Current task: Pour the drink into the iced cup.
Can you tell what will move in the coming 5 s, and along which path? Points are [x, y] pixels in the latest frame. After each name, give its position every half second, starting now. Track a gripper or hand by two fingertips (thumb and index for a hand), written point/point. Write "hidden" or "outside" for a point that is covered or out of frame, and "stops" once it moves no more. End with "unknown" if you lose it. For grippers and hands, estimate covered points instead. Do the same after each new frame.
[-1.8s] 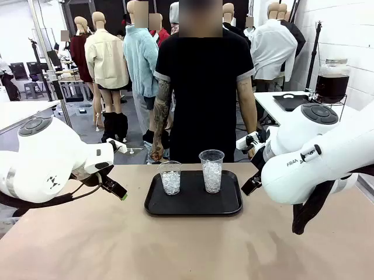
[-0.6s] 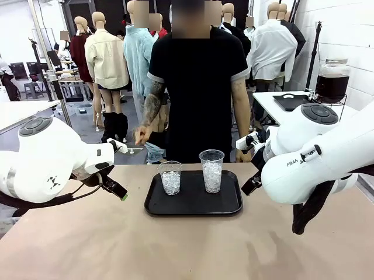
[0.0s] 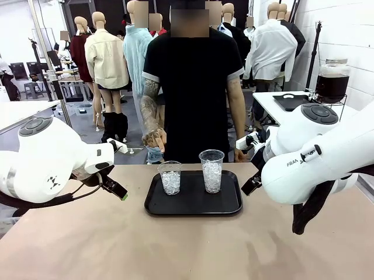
hand on the left: [165, 143]/[163, 152] [161, 139]/[159, 147] [161, 139]/[159, 147] [160, 137]/[159, 145] [159, 136]/[158, 144] [160, 135]/[159, 143] [161, 135]/[161, 143] stops
hand on the right: [236, 160]/[239, 163] [226, 157]/[230, 161] [228, 159]/[231, 162] [231, 159]/[234, 162] [233, 160]/[237, 163] stops
robot's left gripper: [126, 198]/[109, 187] [126, 198]/[109, 187] [126, 198]/[109, 187] [126, 198]/[109, 187] [126, 198]/[109, 187] [134, 190]/[120, 177] [129, 179]/[127, 164] [132, 180]/[131, 165] [144, 181]/[144, 169] [157, 185]/[159, 173] [161, 186]/[163, 175]

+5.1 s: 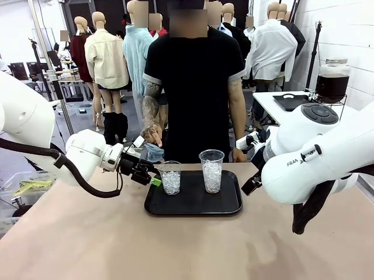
short clear plastic cup with ice: [170, 178] [170, 178] [170, 178] [170, 178] [170, 178] [171, 177] [172, 177] [172, 177] [172, 177] [171, 170] [159, 142]
robot's left gripper: [162, 185]/[164, 174] [166, 187]/[168, 176] [167, 187]/[169, 176] [171, 190]/[174, 178] [173, 189]/[176, 177] [175, 189]/[178, 177] [177, 189]/[180, 179] [178, 188]/[181, 180] [178, 187]/[180, 179] [177, 186]/[180, 178] [164, 152]/[166, 143]

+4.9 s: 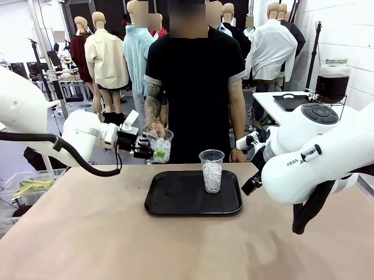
short clear plastic cup with ice: [161, 146] [150, 126] [148, 124] [147, 123] [147, 122] [148, 115] [149, 108] [149, 106] [148, 106] [155, 104] [214, 96]
hand on the left: [164, 135]/[162, 143] [165, 134]/[148, 152] [162, 135]/[156, 144] [160, 132]/[156, 141] [160, 132]/[156, 140] [160, 124]/[153, 130] [160, 116]/[149, 120] [161, 113]/[147, 117] [160, 113]/[147, 117] [166, 111]/[156, 115] [218, 102]/[221, 106]
hand on the right: [233, 160]/[236, 163] [233, 160]/[237, 163] [234, 160]/[237, 163] [232, 160]/[236, 163] [231, 160]/[234, 163] [228, 159]/[232, 163] [226, 159]/[229, 162] [225, 159]/[228, 162] [226, 159]/[230, 162] [225, 157]/[229, 161] [233, 116]/[241, 121]
robot's left gripper: [168, 158]/[170, 149] [157, 135]/[157, 127] [155, 132]/[155, 125] [155, 131]/[154, 124] [154, 130]/[153, 123] [140, 133]/[133, 124] [91, 146]/[74, 137] [57, 171]/[38, 165] stops

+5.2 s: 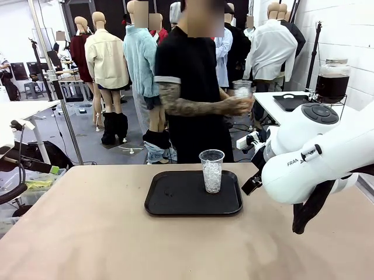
short clear plastic cup with ice: [243, 93] [275, 95] [296, 109] [304, 107] stops
hand on the left: [244, 98]/[253, 101] [275, 99]/[282, 101] [307, 93]/[310, 89] [316, 90]/[320, 87] stops
hand on the right: [237, 96]/[247, 101] [272, 90]/[281, 95] [295, 103]/[296, 108] [304, 101]/[307, 107] stops

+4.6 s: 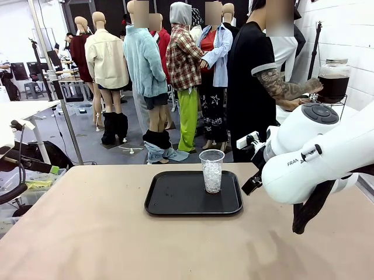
short clear plastic cup with ice: [306, 107] [306, 107] [306, 107] [302, 102] [299, 96] [296, 92] stops
hand on the left: [318, 90]/[323, 87] [317, 90]/[321, 87] [316, 90]/[320, 87] [308, 100]/[312, 100] [300, 110]/[304, 113] [293, 118]/[298, 124] [287, 120]/[289, 127] [253, 135]/[249, 141] [195, 155]/[190, 160] [175, 160]/[171, 165] [169, 160]/[166, 166]
hand on the right: [305, 101]/[309, 107] [305, 102]/[309, 107] [306, 102]/[309, 107] [301, 97]/[305, 102] [296, 91]/[302, 96] [292, 87]/[298, 92] [288, 86]/[295, 93] [277, 93]/[284, 99] [261, 121]/[268, 123] [246, 146]/[252, 149] [238, 158]/[243, 161]

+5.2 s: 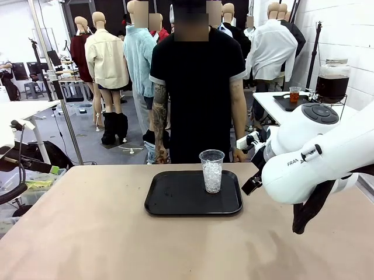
hand on the right: [235, 159]/[240, 162] [234, 159]/[240, 162] [233, 159]/[239, 162] [234, 152]/[237, 155] [236, 143]/[234, 148] [236, 136]/[231, 141] [233, 137]/[228, 141] [232, 138]/[226, 142] [233, 137]/[228, 141] stops
robot's right gripper: [265, 180]/[246, 193] [265, 180]/[246, 193] [265, 180]/[246, 193] [265, 180]/[246, 193] [265, 180]/[246, 193] [265, 180]/[246, 193] [265, 180]/[246, 193] [265, 180]/[246, 193] [267, 178]/[248, 192] [281, 161]/[279, 179] [274, 155]/[278, 171]

